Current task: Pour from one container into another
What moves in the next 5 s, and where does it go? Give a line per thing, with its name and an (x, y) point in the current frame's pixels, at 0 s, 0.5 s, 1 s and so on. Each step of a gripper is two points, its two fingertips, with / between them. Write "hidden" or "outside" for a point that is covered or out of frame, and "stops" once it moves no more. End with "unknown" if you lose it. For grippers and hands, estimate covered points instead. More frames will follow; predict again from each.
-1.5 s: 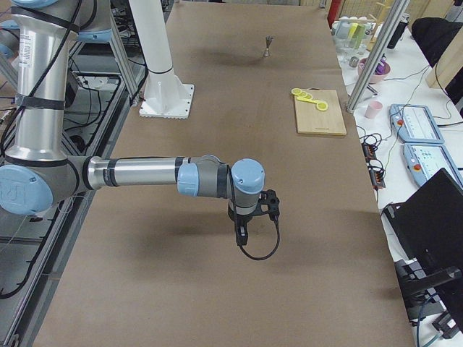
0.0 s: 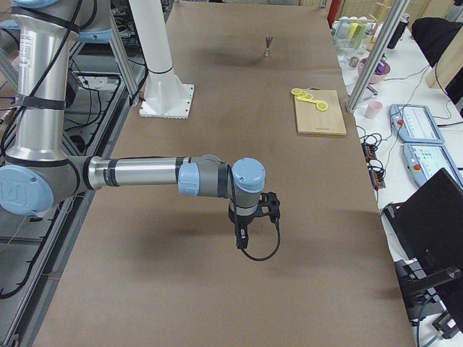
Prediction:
robot's left gripper: outside outside outside outside outside outside outside outside (287, 2)/(286, 10) (277, 8)/(276, 15) (268, 11)/(267, 18)

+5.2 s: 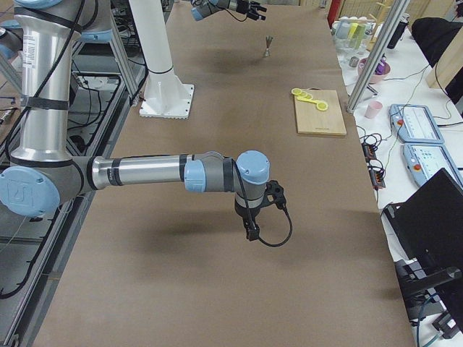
robot's left gripper: (265, 12)/(264, 20) (258, 17)/(258, 24) (256, 17)/(257, 23) (255, 20)/(258, 26) (255, 25)/(258, 32) (257, 30)/(260, 37) (260, 34)/(264, 41) (261, 39)/(266, 46) (263, 41)/(268, 48) (266, 42)/(272, 49) (267, 43)/(272, 51)
robot's right gripper: (241, 213)/(250, 237) (245, 201)/(258, 221) (250, 183)/(268, 198) (251, 177)/(271, 188) (250, 189)/(271, 197) (247, 197)/(268, 203) (249, 190)/(270, 199) (248, 181)/(266, 192) (243, 175)/(260, 185) (244, 179)/(261, 188) (245, 174)/(263, 183)

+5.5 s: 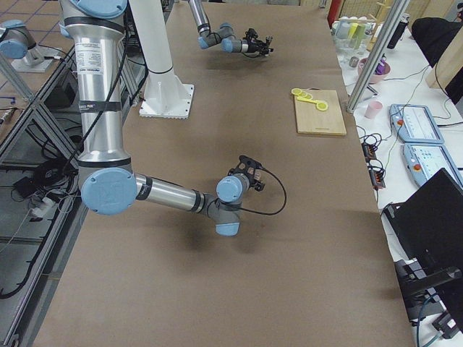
metal jigger: (268, 46) (268, 46) (268, 46) (269, 45) (270, 44) (271, 47) (273, 50) (274, 53) (276, 56) (273, 64) (270, 71)
robot's left gripper: (267, 46)/(272, 52) (269, 48)/(271, 51) (270, 48)/(271, 50) (271, 46)/(272, 48) (271, 45)/(273, 47) (272, 50)/(273, 52) (275, 52)/(275, 55) (276, 56)/(276, 59) (279, 61)/(277, 63) (277, 71)/(275, 73) (273, 77)/(269, 79)
robot's right gripper: (242, 173)/(260, 182) (244, 171)/(262, 180) (246, 173)/(263, 181) (246, 173)/(262, 181) (246, 174)/(261, 182) (249, 175)/(258, 180) (249, 173)/(258, 178) (250, 166)/(259, 170) (257, 149)/(267, 153) (262, 130)/(271, 134) (264, 119)/(274, 122)

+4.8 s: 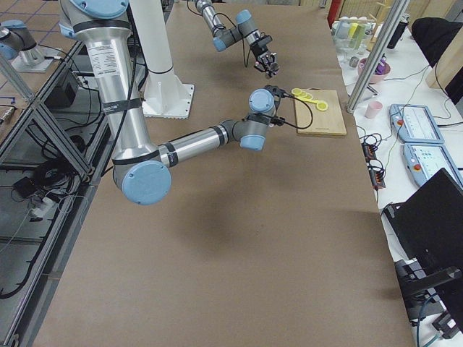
metal jigger: (271, 69) (267, 73) (263, 77) hidden hidden hidden (248, 96) stops
small clear glass cup: hidden hidden (264, 113) (261, 106) (257, 99) (253, 94) (250, 91) (248, 90) (246, 89) stops
robot's left gripper: (275, 76)/(272, 78) (269, 79)/(266, 81) (265, 88)/(261, 88) (266, 92)/(262, 92) (263, 94)/(259, 95) (256, 99)/(252, 100) (251, 102)/(247, 103) stops
robot's right gripper: (265, 120)/(275, 124) (262, 118)/(271, 121) (259, 114)/(268, 117) (255, 104)/(265, 107) (252, 99)/(261, 102) (250, 95)/(260, 98) (247, 93)/(257, 96) (243, 94)/(252, 97) (241, 93)/(251, 96) (239, 93)/(249, 96) (237, 93)/(246, 96)

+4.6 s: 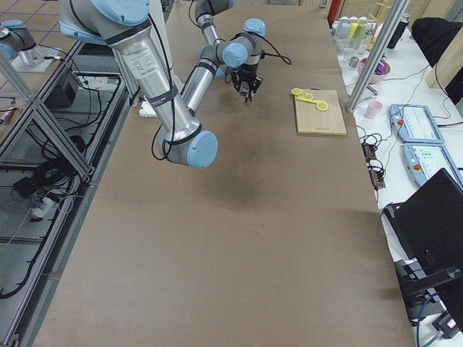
metal jigger: (248, 95) (248, 95) (248, 95) (248, 95) (248, 95) (248, 95) (248, 95) (248, 95) (248, 95) (249, 92) (251, 85)
small clear glass cup: (245, 89) (243, 89) (242, 88) (243, 88) (244, 88) (245, 88) (246, 88) (246, 88) (247, 88) (247, 94) (248, 108)
robot's right gripper: (239, 93)/(248, 96) (237, 93)/(246, 96) (236, 93)/(245, 95) (238, 92)/(247, 95) (240, 92)/(249, 94) (241, 91)/(250, 94) (241, 91)/(250, 93) (242, 92)/(252, 94) (244, 91)/(254, 93) (242, 93)/(252, 95) (241, 103)/(251, 105)

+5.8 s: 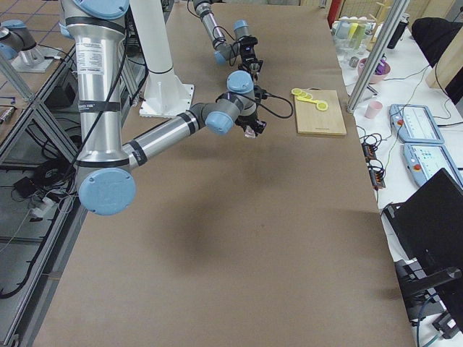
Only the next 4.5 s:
metal jigger: (254, 74) (259, 62) (263, 51) (265, 44) (265, 41) (266, 40) (266, 44) (267, 46) stops
robot's left gripper: (256, 80)/(253, 81) (260, 65)/(256, 66) (265, 53)/(262, 54) (271, 47)/(270, 49) (271, 43)/(270, 45) (268, 43)/(267, 45) (269, 47)/(269, 49) stops
robot's right gripper: (247, 134)/(257, 138) (248, 158)/(258, 162) (244, 182)/(254, 187) (238, 197)/(248, 202) (245, 200)/(255, 205) (255, 190)/(264, 195) (255, 186)/(264, 191) (254, 186)/(263, 191) (254, 184)/(263, 189) (251, 182)/(265, 190)

